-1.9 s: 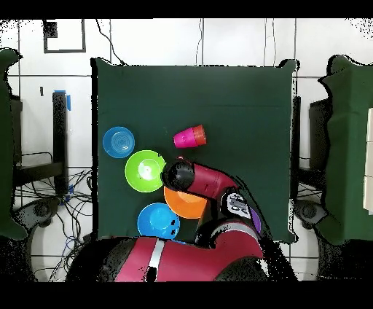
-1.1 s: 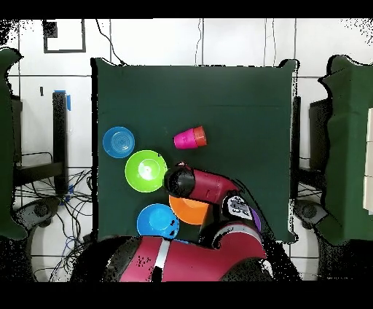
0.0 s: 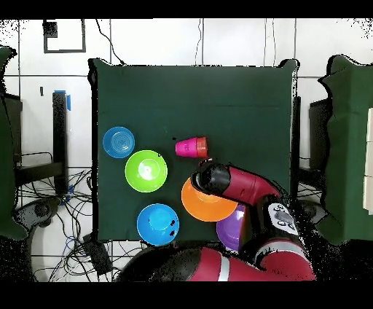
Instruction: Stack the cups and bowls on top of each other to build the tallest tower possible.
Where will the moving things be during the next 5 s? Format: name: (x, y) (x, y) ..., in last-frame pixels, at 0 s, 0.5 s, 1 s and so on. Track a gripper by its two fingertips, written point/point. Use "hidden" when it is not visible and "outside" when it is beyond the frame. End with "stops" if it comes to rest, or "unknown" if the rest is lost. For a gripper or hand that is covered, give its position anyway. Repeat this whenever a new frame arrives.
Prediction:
orange bowl: (209, 195) (218, 189) (225, 185) (231, 179) (236, 165) (251, 146) (255, 137) (264, 136) stops
pink cup: (186, 148) (186, 154) (186, 158) stops
red cup: (197, 147) (197, 154) (197, 159) stops
gripper: (213, 171)/(213, 172) (222, 164)/(222, 165) (230, 161)/(231, 162) (233, 157)/(233, 158) (235, 145)/(236, 146) (243, 121)/(243, 121) (247, 110)/(247, 110) (254, 112)/(254, 112) (253, 111)/(258, 119) (251, 110)/(257, 120) (250, 112)/(256, 121)

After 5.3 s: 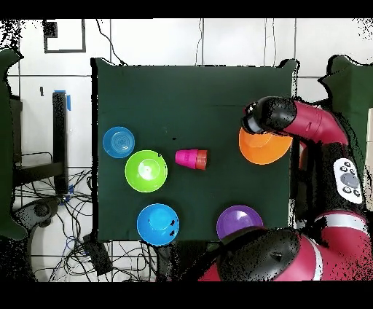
orange bowl: (266, 139) (262, 134) (259, 129) stops
red cup: (197, 160) (197, 160) (197, 160) (197, 160) (197, 160) (197, 160) (197, 160) (197, 160) (195, 162) (193, 166) (192, 167)
gripper: (253, 114)/(259, 124) (258, 113)/(264, 123) (257, 119)/(263, 129) (241, 134)/(246, 145) (227, 141)/(230, 151) (217, 134)/(220, 144) (209, 129)/(211, 139) (203, 132)/(205, 143) (194, 141)/(197, 150) (192, 145)/(196, 154) (193, 146)/(197, 154)

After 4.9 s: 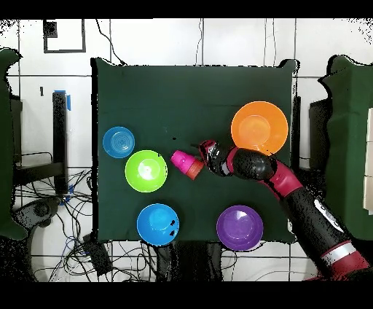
pink cup: (183, 161) (183, 161) (183, 161) (183, 161) (187, 159) (191, 158) stops
gripper: (193, 146)/(197, 154) (195, 146)/(198, 154) (199, 147)/(202, 156) (199, 154)/(203, 163) (198, 162)/(201, 170) (194, 165)/(198, 173) (195, 169)/(200, 177) (204, 164)/(209, 171) (198, 156)/(204, 163) (188, 166)/(195, 173) (194, 173)/(200, 180)

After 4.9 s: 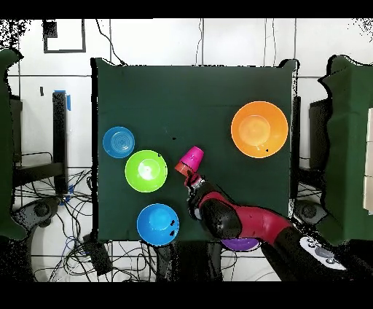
pink cup: (192, 158) (192, 158) (192, 158) (192, 158) (192, 159) (191, 156) (186, 153) stops
gripper: (193, 172)/(199, 180) (193, 173)/(199, 181) (186, 175)/(192, 182) (186, 174)/(192, 182) (183, 175)/(189, 182) (181, 172)/(188, 180) (183, 172)/(190, 180) (187, 171)/(193, 179) (195, 161)/(200, 169) (201, 156)/(206, 164) (196, 154)/(201, 161)

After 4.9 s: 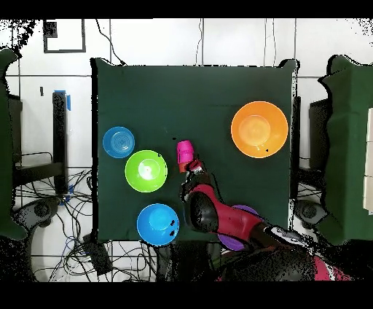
pink cup: (186, 152) (186, 152) (186, 152) (187, 152) (195, 155) (197, 156) (198, 156) (198, 156) stops
gripper: (197, 155)/(202, 163) (195, 151)/(200, 159) (196, 150)/(201, 158) (193, 158)/(198, 165) (190, 168)/(196, 175) (190, 168)/(195, 175) (189, 171)/(195, 177) (190, 171)/(196, 178) (183, 172)/(189, 179) (179, 173)/(184, 180) (180, 170)/(185, 177)

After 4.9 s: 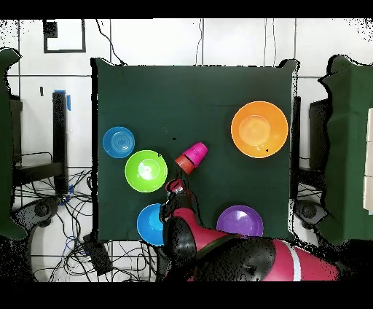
pink cup: (195, 154) (195, 154) (195, 153) (200, 156) (200, 157) (201, 158) (203, 157) (206, 154) (209, 152) (212, 150) (213, 149)
red cup: (187, 161) (187, 161) (187, 160) (190, 155) (191, 152) (194, 151) (195, 149) (199, 146) (203, 143) (206, 141) (207, 140)
gripper: (180, 170)/(185, 177) (182, 169)/(187, 176) (183, 163)/(188, 170) (178, 157)/(183, 164) (178, 151)/(182, 158) (180, 147)/(183, 155) (175, 151)/(179, 160) (172, 159)/(175, 169) (180, 151)/(184, 161) (195, 141)/(199, 152) (206, 131)/(210, 141)

